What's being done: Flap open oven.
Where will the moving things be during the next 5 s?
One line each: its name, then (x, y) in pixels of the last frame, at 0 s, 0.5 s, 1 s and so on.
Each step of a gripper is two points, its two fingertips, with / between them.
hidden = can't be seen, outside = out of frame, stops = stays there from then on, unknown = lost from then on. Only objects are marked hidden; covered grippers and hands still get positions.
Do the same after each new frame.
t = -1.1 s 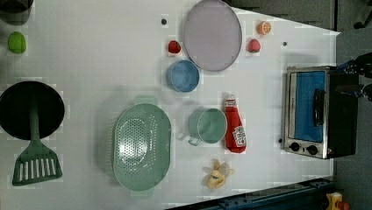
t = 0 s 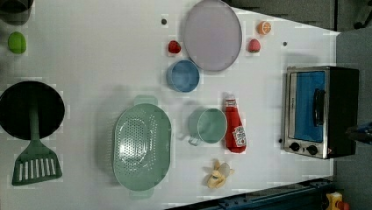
blue oven door with black handle: (307, 107) (307, 107) (307, 107) (307, 107) (307, 107) (307, 107) (306, 107) (303, 107) (297, 106) (283, 105) (274, 105)
robot gripper: (347, 130)/(346, 133) (342, 126)/(342, 129) (340, 113)/(340, 116) (335, 111)/(335, 114) (327, 114)/(327, 116) (321, 113)/(321, 115) (317, 110)/(317, 113) (308, 108)/(308, 111) (295, 105)/(295, 109) (272, 106)/(272, 109) (261, 106)/(261, 110)

